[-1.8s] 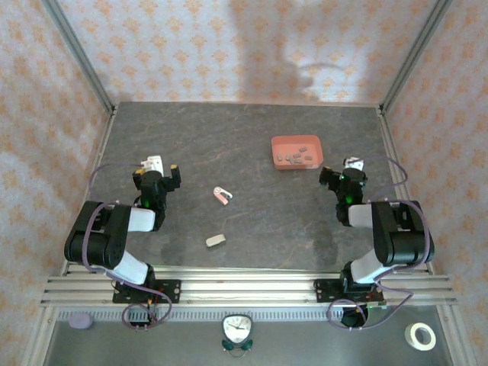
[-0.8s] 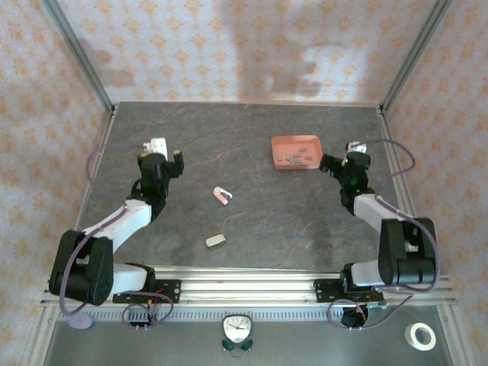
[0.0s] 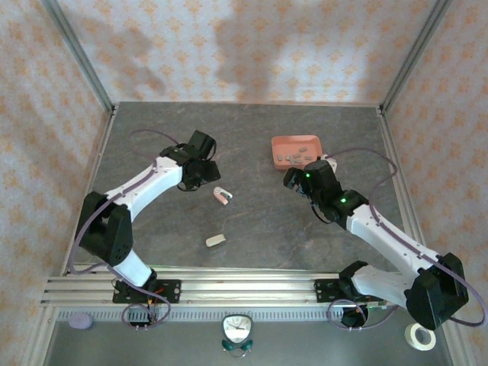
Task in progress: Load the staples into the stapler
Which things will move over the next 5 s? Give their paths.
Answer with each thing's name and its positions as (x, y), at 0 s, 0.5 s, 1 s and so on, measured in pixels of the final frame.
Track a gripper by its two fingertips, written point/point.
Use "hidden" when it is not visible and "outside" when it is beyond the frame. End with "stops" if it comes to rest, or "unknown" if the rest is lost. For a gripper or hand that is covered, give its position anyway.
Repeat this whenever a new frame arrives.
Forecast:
pink and white stapler: (222, 195) (227, 194) (232, 192) (233, 191) (233, 191) (233, 191) (233, 191) (233, 191) (236, 192) (237, 186) (238, 179)
robot's left gripper: (196, 181)/(213, 175) (212, 197)/(229, 192) (220, 193)/(236, 188) (216, 181)/(236, 175) (182, 191)/(202, 183) (174, 192)/(195, 185) (176, 193)/(196, 187) (176, 194)/(197, 187) (186, 191)/(203, 186) (203, 179)/(216, 178) (218, 182)/(229, 185)
robot's right gripper: (292, 175)/(317, 185) (289, 179)/(313, 189) (288, 179)/(313, 190) (278, 183)/(305, 186) (253, 186)/(273, 171) (244, 197)/(252, 177) (237, 199)/(242, 180) (236, 198)/(239, 185) (240, 198)/(241, 192) (243, 183)/(245, 176) (243, 182)/(244, 176)

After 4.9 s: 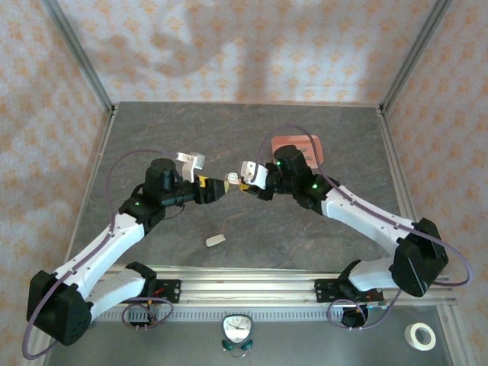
pink and white stapler: (238, 180) (239, 177) (239, 177) (240, 178) (240, 177) (240, 176) (238, 184) (237, 194) stops
robot's left gripper: (215, 181)/(228, 184) (224, 180)/(234, 186) (228, 179)/(238, 187) (232, 178)/(241, 187) (234, 173)/(242, 179) (239, 173)/(242, 176) (234, 184)/(236, 189) (235, 189)/(236, 196) stops
robot's right gripper: (242, 183)/(244, 177) (244, 181)/(245, 174) (244, 180)/(246, 173) (245, 180)/(246, 173) (245, 179)/(246, 172) (246, 179)/(247, 170) (255, 186)/(257, 168) (247, 201)/(245, 186) (244, 202)/(243, 189) (243, 200)/(242, 184) (243, 200)/(242, 193)

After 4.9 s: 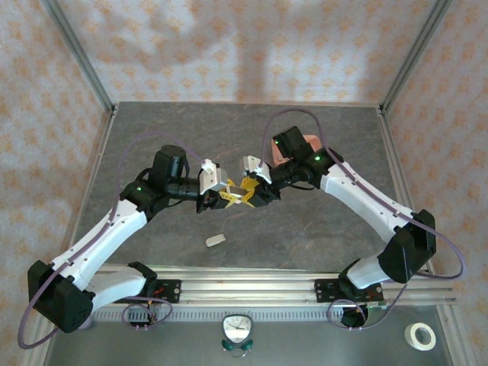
pink and white stapler: (238, 194) (238, 185) (240, 175) (239, 177) (237, 177) (236, 177) (233, 177) (224, 182) (223, 191) (225, 190) (230, 190)
robot's left gripper: (236, 190)/(236, 197) (229, 173)/(235, 192) (224, 177)/(235, 193) (234, 176)/(245, 190) (226, 174)/(238, 188) (223, 176)/(232, 188) (227, 180)/(230, 183) (217, 189)/(220, 190) (218, 202)/(220, 202) (218, 202)/(220, 202) (222, 207)/(224, 207)
robot's right gripper: (243, 201)/(242, 191) (244, 190)/(244, 185) (246, 180)/(249, 179) (244, 182)/(247, 182) (245, 183)/(247, 183) (245, 185)/(248, 185) (244, 183)/(248, 184) (239, 186)/(251, 186) (229, 199)/(241, 195) (234, 194)/(243, 192) (243, 184)/(252, 184)

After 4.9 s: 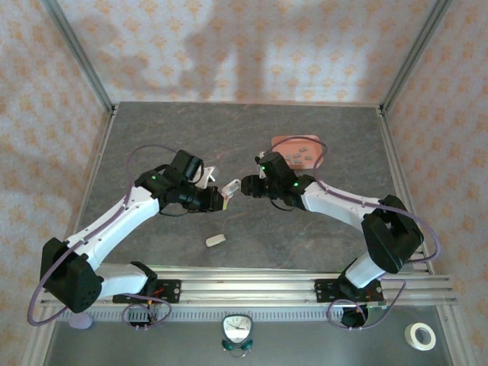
pink and white stapler: (230, 190) (233, 191) (236, 193) (239, 195) (240, 195) (240, 195) (245, 192) (248, 186) (253, 190) stops
robot's left gripper: (222, 207)/(223, 206) (223, 207)/(225, 207) (227, 208)/(229, 208) (229, 210)/(231, 210) (230, 210)/(232, 209) (229, 209)/(233, 209) (213, 199)/(230, 200) (193, 195)/(214, 192) (191, 199)/(212, 195) stops
robot's right gripper: (244, 185)/(253, 185) (253, 186)/(267, 182) (257, 195)/(266, 176) (250, 204)/(248, 183) (241, 205)/(236, 188) (237, 200)/(235, 194) (241, 200)/(242, 193) (247, 190)/(252, 188) (252, 185)/(257, 186) (250, 189)/(257, 190) (247, 184)/(261, 186)

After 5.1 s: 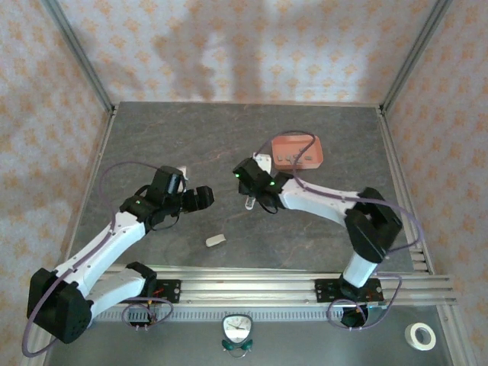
robot's left gripper: (190, 201)/(211, 196) (189, 213)/(209, 205) (193, 212)/(211, 204) (194, 212)/(212, 204) (194, 213)/(213, 206) (194, 213)/(213, 206) (193, 212)/(212, 205) (192, 216)/(211, 209) (186, 223)/(203, 212) (180, 226)/(196, 212) (180, 226)/(196, 213)
robot's right gripper: (246, 182)/(261, 183) (249, 195)/(264, 195) (246, 189)/(263, 192) (246, 194)/(260, 195) (248, 198)/(258, 197) (248, 200)/(260, 198) (237, 205)/(250, 196) (233, 230)/(233, 213) (222, 246)/(217, 230) (216, 249)/(211, 236) (213, 247)/(210, 240)

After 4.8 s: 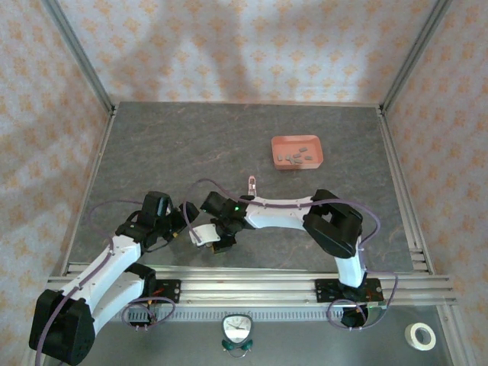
small white staple box: (215, 242) (216, 241) (230, 215) (231, 207) (229, 205) (225, 209) (222, 211) (219, 211) stops
robot's left gripper: (180, 226)/(196, 212) (183, 218)/(199, 208) (197, 194)/(211, 197) (212, 194)/(220, 208) (221, 200)/(224, 218) (222, 210)/(223, 220) (221, 214)/(221, 217) (214, 211)/(214, 214) stops
robot's right gripper: (214, 249)/(210, 239) (215, 243)/(215, 237) (230, 216)/(232, 212) (237, 201)/(239, 198) (227, 206)/(229, 202) (225, 214)/(226, 209) (226, 215)/(227, 208) (227, 212)/(235, 199) (217, 208)/(230, 197) (231, 193)/(243, 188) (232, 198)/(248, 193)

